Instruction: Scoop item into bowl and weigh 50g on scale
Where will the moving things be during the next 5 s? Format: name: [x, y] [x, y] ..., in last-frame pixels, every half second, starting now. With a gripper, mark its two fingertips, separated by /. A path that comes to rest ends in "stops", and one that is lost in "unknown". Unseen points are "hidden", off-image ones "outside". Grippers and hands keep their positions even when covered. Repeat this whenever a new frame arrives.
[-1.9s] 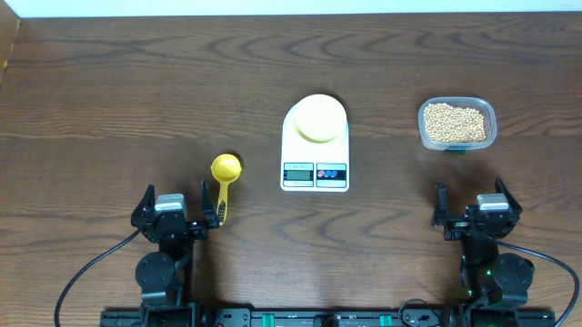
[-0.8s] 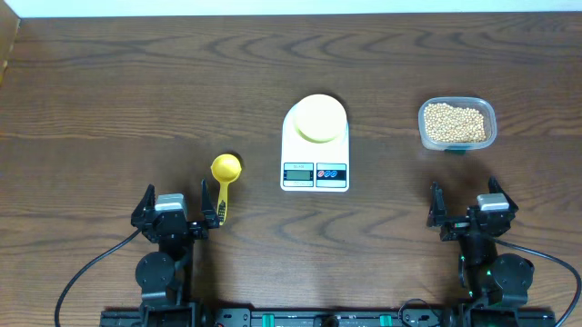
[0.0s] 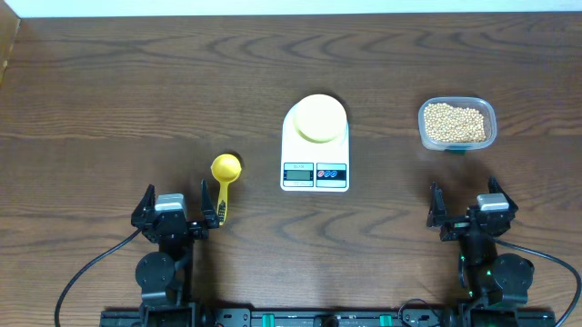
robot's left gripper: [154, 186]/[203, 183] [161, 173]/[212, 178] [146, 170]/[205, 179] [142, 145]/[203, 155] [147, 132]/[201, 133] [161, 150]/[207, 138] [181, 177]/[221, 160] [187, 182]/[227, 169] [188, 191]/[228, 178] [191, 201]/[230, 191] [203, 190]/[241, 185]
robot's right gripper: [434, 184]/[486, 179] [434, 184]/[486, 179] [433, 184]/[485, 179] [433, 184]/[485, 179] [433, 184]/[485, 179] [433, 184]/[485, 179] [429, 182]/[481, 175] [470, 152]/[534, 150] [449, 67]/[506, 58] [393, 65]/[422, 57] [369, 74]/[403, 64]

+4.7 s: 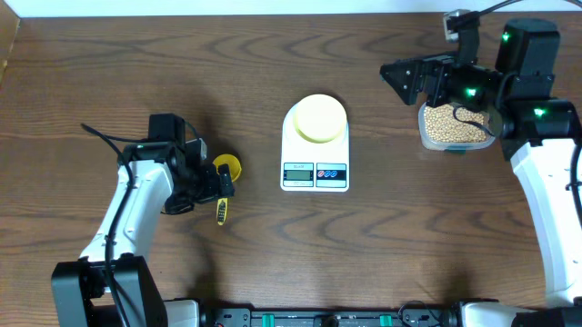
yellow measuring scoop: [225, 182] [225, 182] [225, 182] [225, 182] [223, 183] [228, 188] [230, 189] [232, 189] [232, 187] [226, 173] [218, 121]
robot's left gripper: [193, 199]/[232, 190] [203, 192]/[241, 187] [212, 195]/[237, 192] [219, 192]/[233, 191] [223, 195]/[230, 194] [226, 199]/[242, 197] [229, 199]/[238, 198] [235, 200]/[241, 199] [236, 198]/[241, 197] [232, 180]/[236, 179] [228, 131]/[229, 130]
robot's right gripper: [383, 69]/[415, 63] [366, 76]/[400, 65] [366, 76]/[401, 65] [368, 74]/[404, 64] [370, 74]/[407, 64] [372, 72]/[410, 62] [373, 71]/[411, 62] [373, 69]/[411, 60] [373, 69]/[411, 60] [352, 77]/[388, 67] [336, 83]/[360, 75]

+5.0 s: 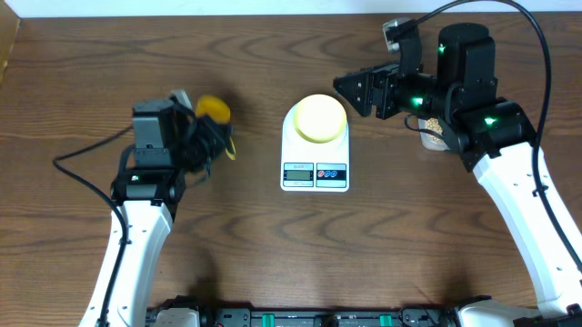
yellow measuring scoop: [218, 121] [226, 68] [239, 27] [269, 32] [271, 32] [271, 31] [272, 31] [274, 31] [278, 25] [283, 42] [287, 60]
robot's left gripper: [228, 131]/[229, 130] [219, 41]/[220, 40] [249, 21]/[249, 21] [279, 31]/[280, 30] [280, 31]/[281, 30] [280, 29]/[280, 28] [281, 29]/[281, 28] [284, 29]/[284, 28] [282, 39]/[287, 22] [251, 54]/[262, 28] [250, 73]/[271, 48]
robot's right gripper: [336, 83]/[360, 75] [327, 66]/[346, 59] [292, 72]/[307, 61] [279, 85]/[289, 75] [301, 65]/[310, 58] [296, 63]/[303, 63] [292, 66]/[297, 68] [295, 65]/[295, 65] [301, 60]/[301, 60] [326, 74]/[326, 74] [315, 93]/[315, 93]

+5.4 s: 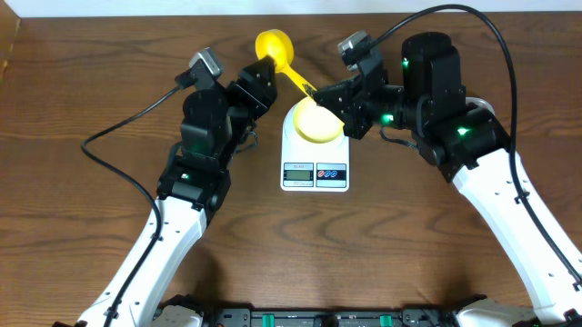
yellow measuring scoop: [287, 64] [288, 72] [287, 77] [287, 75] [293, 73] [284, 62] [290, 59] [294, 62] [302, 70] stops
robot's left gripper: [253, 73]/[269, 60] [257, 72]/[270, 62] [269, 74]/[278, 67] [271, 71]/[274, 69] [272, 63]/[272, 62] [266, 61]/[266, 60] [280, 65]/[279, 64] [283, 66]/[282, 65] [291, 76]/[291, 74] stops
robot's right gripper: [316, 95]/[316, 95] [317, 102]/[317, 102] [317, 105]/[317, 105] [318, 106]/[318, 106] [311, 106]/[322, 97] [329, 72]/[361, 58] [314, 83]/[336, 72] [320, 86]/[331, 80] [322, 93]/[331, 87] [324, 92]/[330, 89] [327, 90]/[327, 90]

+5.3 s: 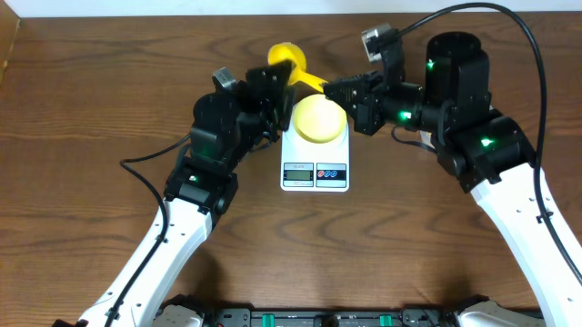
yellow measuring scoop: [302, 71] [360, 56] [431, 40] [453, 37] [461, 36] [466, 36] [468, 36] [470, 35] [478, 35] [487, 35] [508, 11]
robot's left gripper: [292, 89]/[290, 60] [288, 90]/[299, 61] [268, 137]/[304, 127] [277, 163]/[317, 169] [273, 166]/[313, 171] [282, 173]/[321, 176] [282, 169]/[321, 172] [283, 170]/[321, 172] [288, 163]/[328, 165] [234, 180]/[279, 178] [192, 180]/[235, 166]
robot's right gripper: [327, 87]/[327, 87] [378, 58]/[378, 58] [449, 54]/[449, 54] [469, 51]/[469, 51] [470, 52]/[470, 52] [475, 50]/[475, 50] [476, 50]/[476, 50] [476, 50]/[476, 50] [476, 51]/[476, 51] [489, 51]/[489, 51] [514, 24]/[514, 24]

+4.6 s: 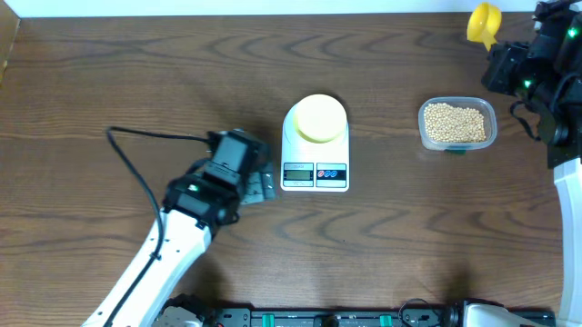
yellow measuring scoop: [488, 35] [513, 5] hidden hidden [483, 6] hidden [471, 2] [470, 3] stops
robot's left gripper: [221, 182]/[266, 176] [192, 180]/[235, 166] [192, 180]/[235, 166] [192, 180]/[235, 166] [192, 180]/[235, 166] [206, 171]/[248, 156] [255, 169]/[296, 167] [274, 166]/[313, 170] [278, 165]/[317, 171] [278, 168]/[318, 173] [282, 166]/[322, 171]
robot's right gripper: [494, 50]/[494, 50] [520, 23]/[520, 23] [540, 6]/[540, 6] [519, 1]/[519, 1] [483, 13]/[483, 13] [480, 11]/[480, 11] [477, 19]/[477, 19] [477, 20]/[477, 20] stops

